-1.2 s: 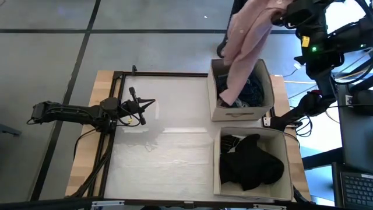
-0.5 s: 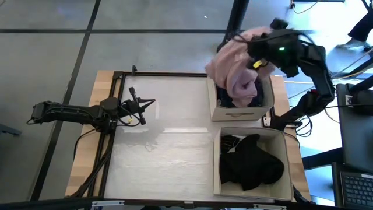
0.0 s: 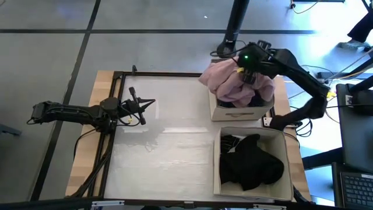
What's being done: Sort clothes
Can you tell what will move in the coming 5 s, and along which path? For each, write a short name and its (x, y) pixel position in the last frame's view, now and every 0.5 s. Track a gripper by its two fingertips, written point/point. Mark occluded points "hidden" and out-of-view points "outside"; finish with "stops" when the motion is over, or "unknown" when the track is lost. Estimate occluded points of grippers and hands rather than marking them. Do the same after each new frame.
pink garment: (237, 82) (237, 86) (238, 87) (238, 87) (239, 87) (241, 89) stops
robot's left gripper: (155, 100)/(155, 100) (155, 100)/(155, 100) (155, 100)/(155, 100) (155, 100)/(155, 100) (155, 100)/(155, 100) (155, 100)/(155, 100) (155, 100)/(155, 100) (155, 100)/(155, 100) (156, 105)/(156, 105) (157, 106)/(157, 106) (156, 114)/(156, 114)
robot's right gripper: (250, 61)/(250, 60) (245, 87)/(246, 86) (249, 89)/(251, 85) (238, 71)/(242, 62) (214, 78)/(216, 69) (223, 92)/(225, 84) (222, 90)/(223, 83) (219, 91)/(220, 85) (227, 103)/(227, 101) (241, 106)/(242, 104) (239, 111)/(239, 109)

